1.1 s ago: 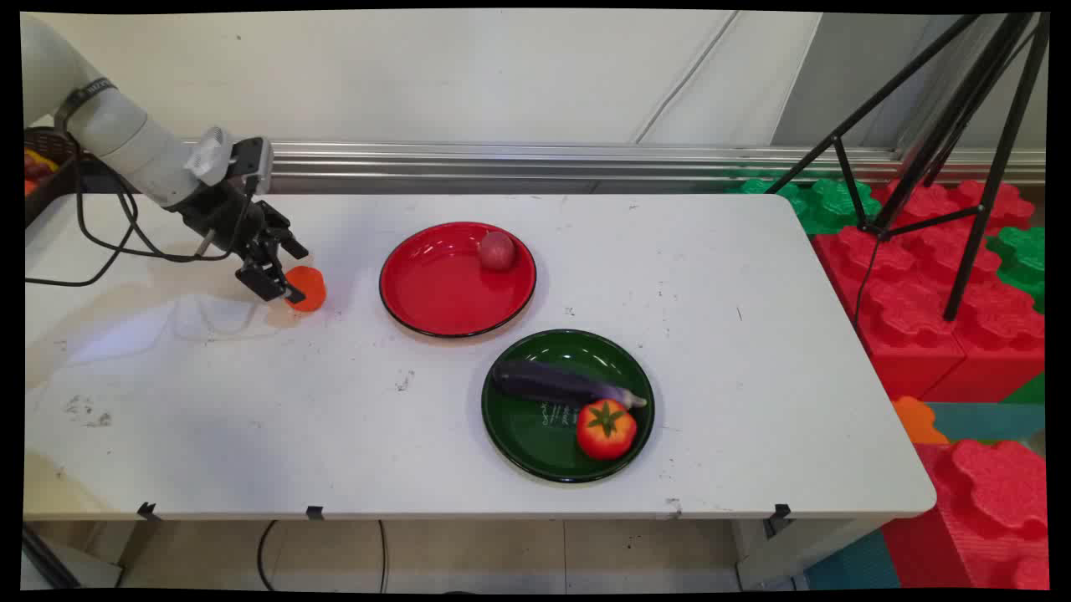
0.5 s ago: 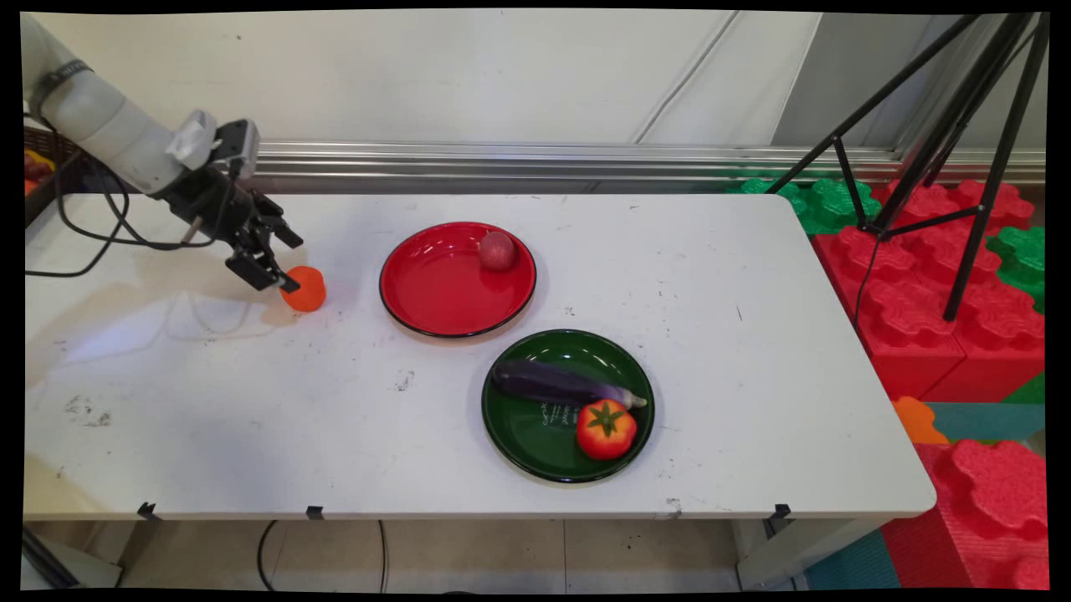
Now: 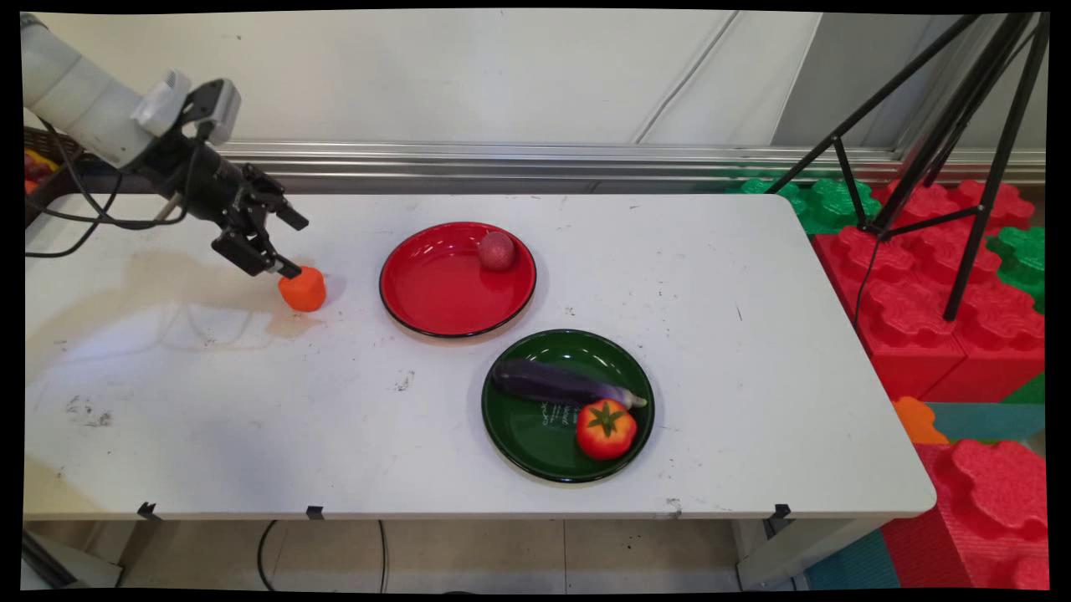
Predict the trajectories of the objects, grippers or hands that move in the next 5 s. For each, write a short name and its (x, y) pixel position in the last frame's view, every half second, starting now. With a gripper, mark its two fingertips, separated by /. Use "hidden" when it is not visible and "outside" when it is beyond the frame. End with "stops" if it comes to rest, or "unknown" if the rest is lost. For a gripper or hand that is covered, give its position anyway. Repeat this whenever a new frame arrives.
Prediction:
purple eggplant: (566, 385) (566, 385) (566, 385) (566, 385) (566, 385) (566, 385) (566, 385) (566, 385) (566, 384) (567, 380) (563, 362)
black robot gripper: (296, 273)/(305, 224) (325, 274)/(335, 222) (373, 297)/(382, 239) (426, 329)/(434, 270) (475, 353)/(480, 296) (502, 376)/(512, 321) (514, 396)/(527, 342) (530, 406)/(542, 353) (539, 399)/(546, 361) (540, 390)/(547, 358) (538, 373)/(544, 342)

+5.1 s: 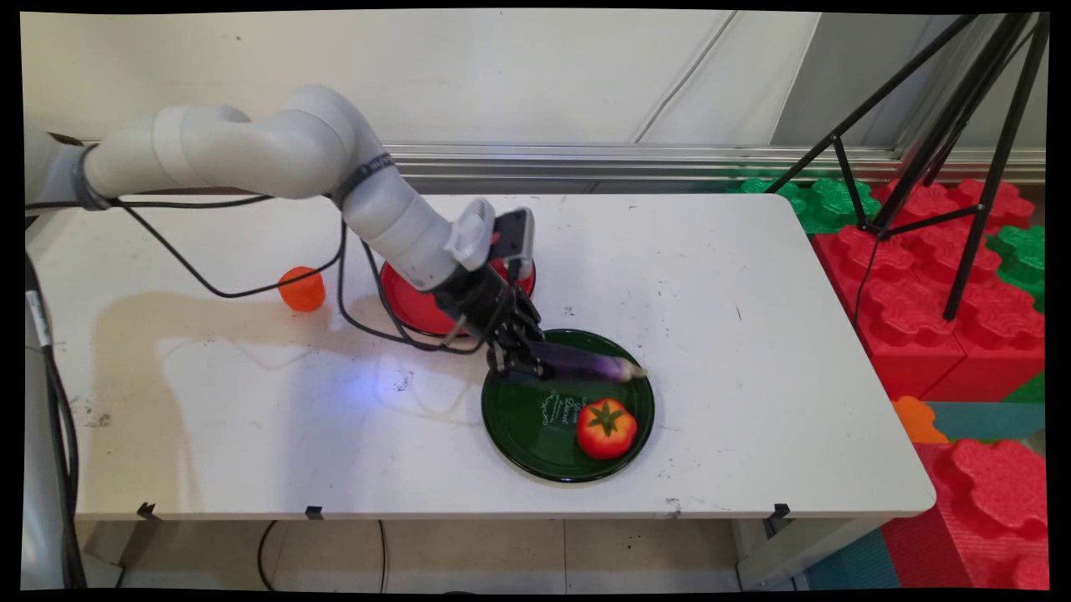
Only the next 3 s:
purple eggplant: (562, 360) (539, 339) (491, 328) (423, 327) (368, 337) (320, 352) (302, 365)
black robot gripper: (537, 371)/(544, 339) (509, 354)/(516, 320) (466, 342)/(471, 309) (400, 340)/(405, 307) (346, 350)/(353, 316) (298, 364)/(306, 332) (282, 375)/(297, 329)

